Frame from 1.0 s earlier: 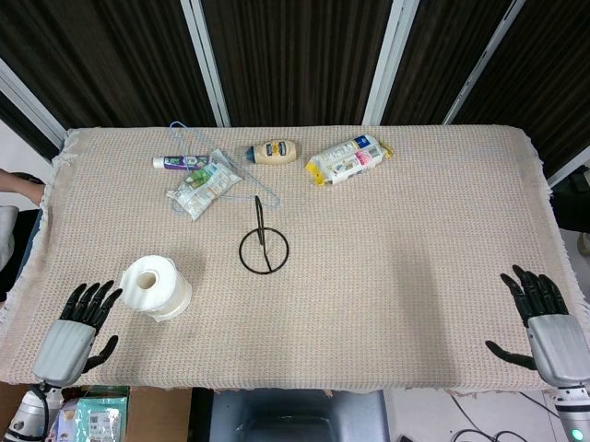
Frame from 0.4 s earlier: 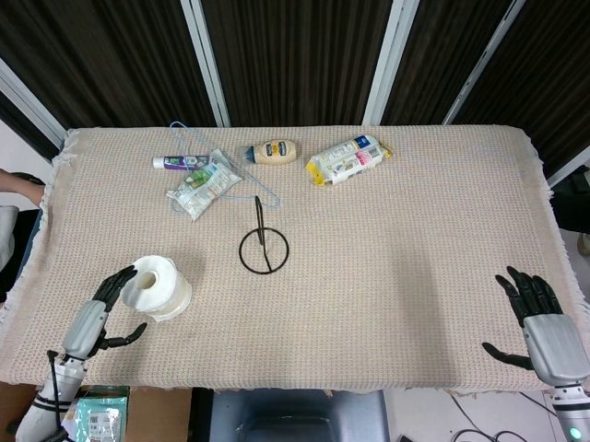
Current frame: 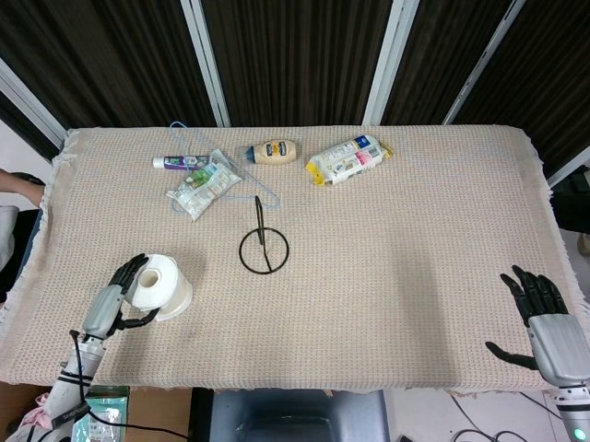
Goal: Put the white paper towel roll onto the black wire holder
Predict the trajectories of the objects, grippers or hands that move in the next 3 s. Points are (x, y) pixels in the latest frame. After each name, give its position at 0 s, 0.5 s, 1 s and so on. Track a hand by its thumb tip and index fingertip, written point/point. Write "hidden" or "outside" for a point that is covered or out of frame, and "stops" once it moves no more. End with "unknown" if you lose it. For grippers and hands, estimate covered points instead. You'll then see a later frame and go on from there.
white paper towel roll: (159, 287) (159, 275) (187, 224) (235, 189) (252, 193) (254, 199) (254, 203)
left robot hand: (159, 308)/(147, 259) (159, 290)/(150, 250) (183, 247)/(167, 197) (233, 213)/(220, 161) (251, 216)/(243, 164) (254, 218)/(243, 163) (254, 218)/(241, 158)

